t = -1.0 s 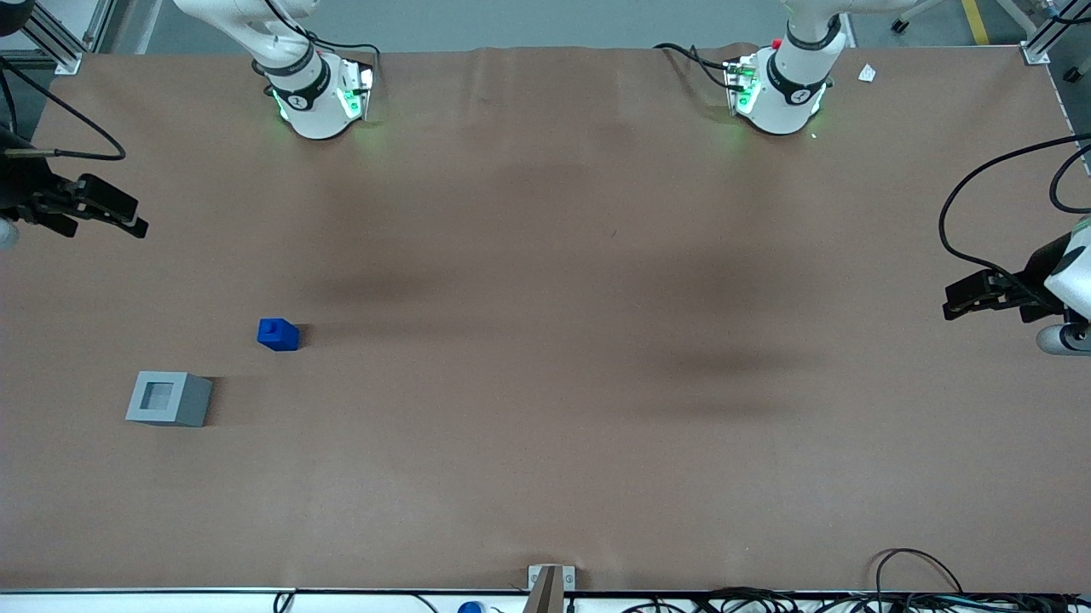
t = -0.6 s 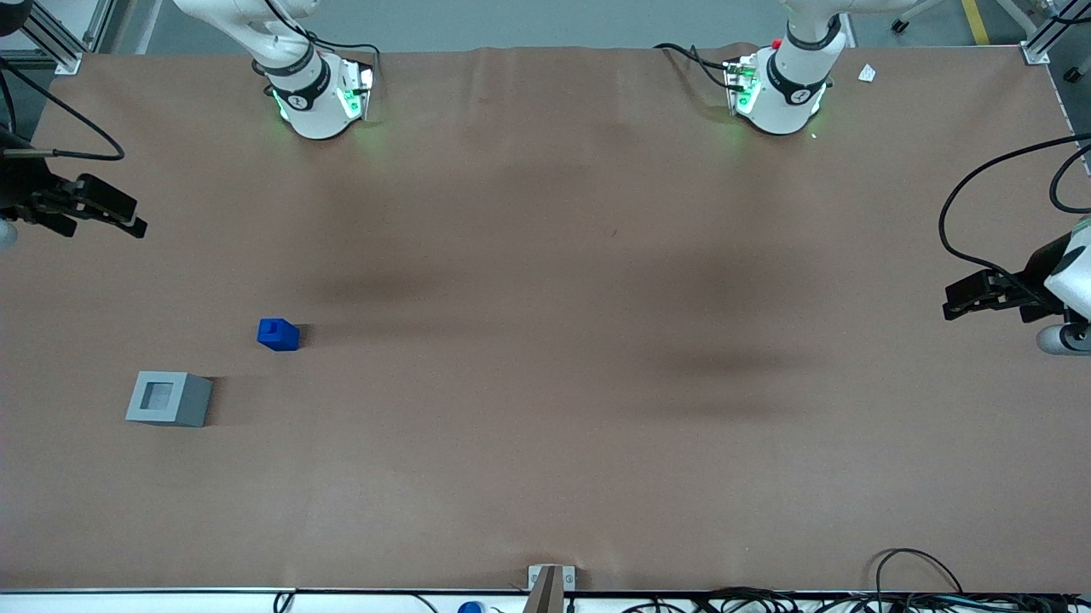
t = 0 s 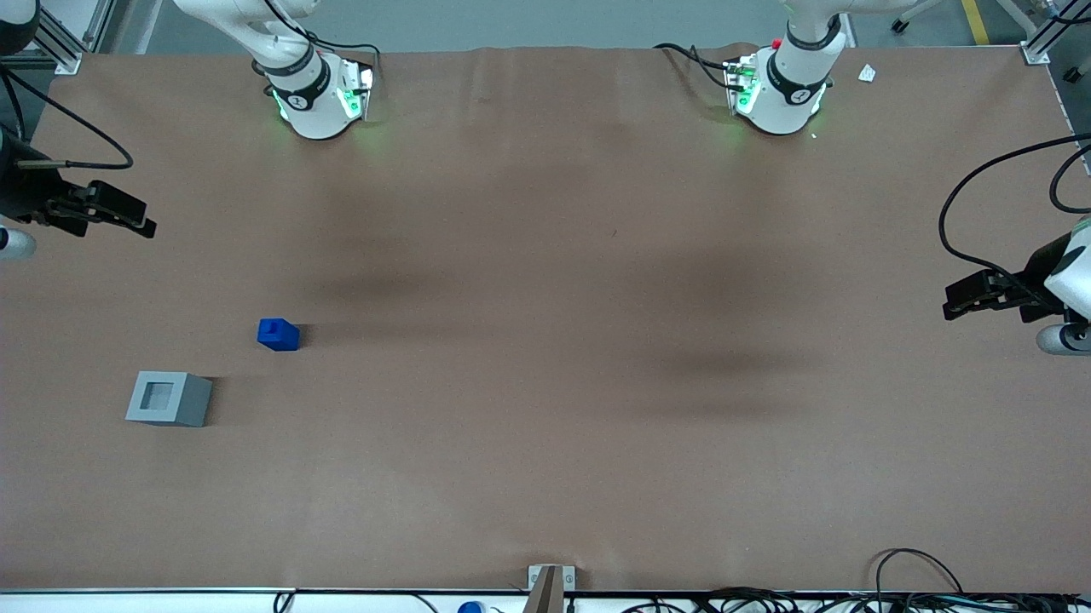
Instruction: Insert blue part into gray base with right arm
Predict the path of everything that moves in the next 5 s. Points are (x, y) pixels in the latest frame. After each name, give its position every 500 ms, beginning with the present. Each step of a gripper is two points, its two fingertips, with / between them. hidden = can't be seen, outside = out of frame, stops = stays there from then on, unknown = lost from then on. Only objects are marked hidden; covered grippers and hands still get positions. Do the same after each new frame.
blue block part: (278, 334) (278, 334) (278, 334) (278, 334) (278, 334) (278, 334) (278, 334) (261, 343) (213, 364) (171, 385) (149, 391)
gripper: (90, 231)/(152, 232) (124, 272)/(181, 274) (185, 326)/(235, 329) (225, 335)/(270, 338) (250, 331)/(295, 331) (252, 328)/(292, 328) (259, 330)/(290, 330) (258, 334)/(282, 335) (187, 356)/(213, 359) (153, 386)/(179, 388) (130, 387)/(156, 390)

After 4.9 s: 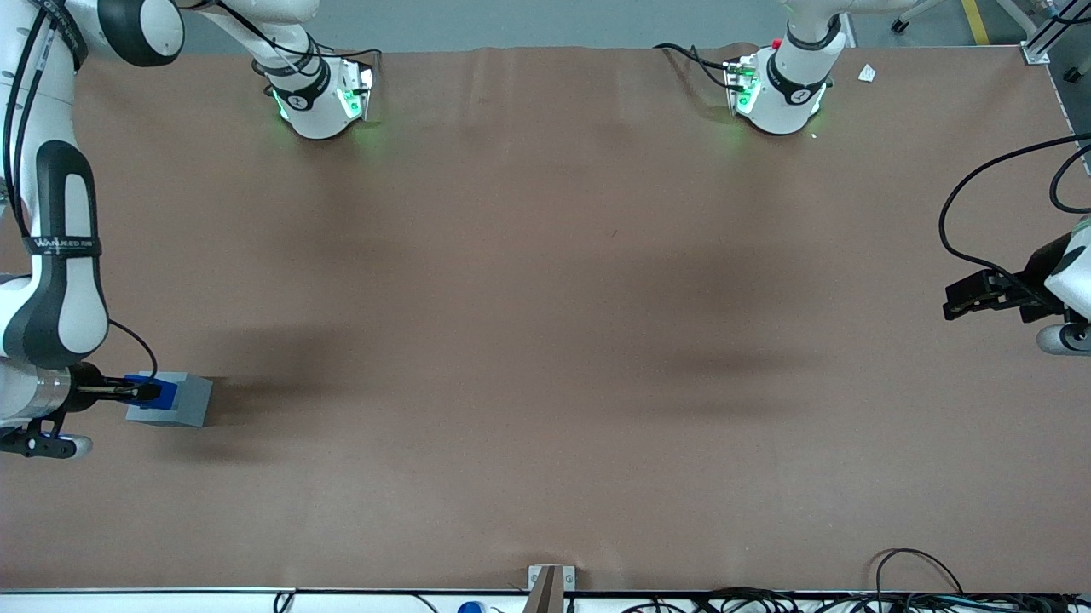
gripper: (132, 388)/(158, 391) (127, 386)/(153, 388) (128, 388)/(154, 390) (127, 388)/(153, 390) (127, 389)/(153, 390) (128, 388)/(154, 389) (123, 388)/(163, 390) (117, 386)/(168, 385) (85, 344)/(143, 344) (94, 272)/(159, 274) (95, 183)/(162, 183)

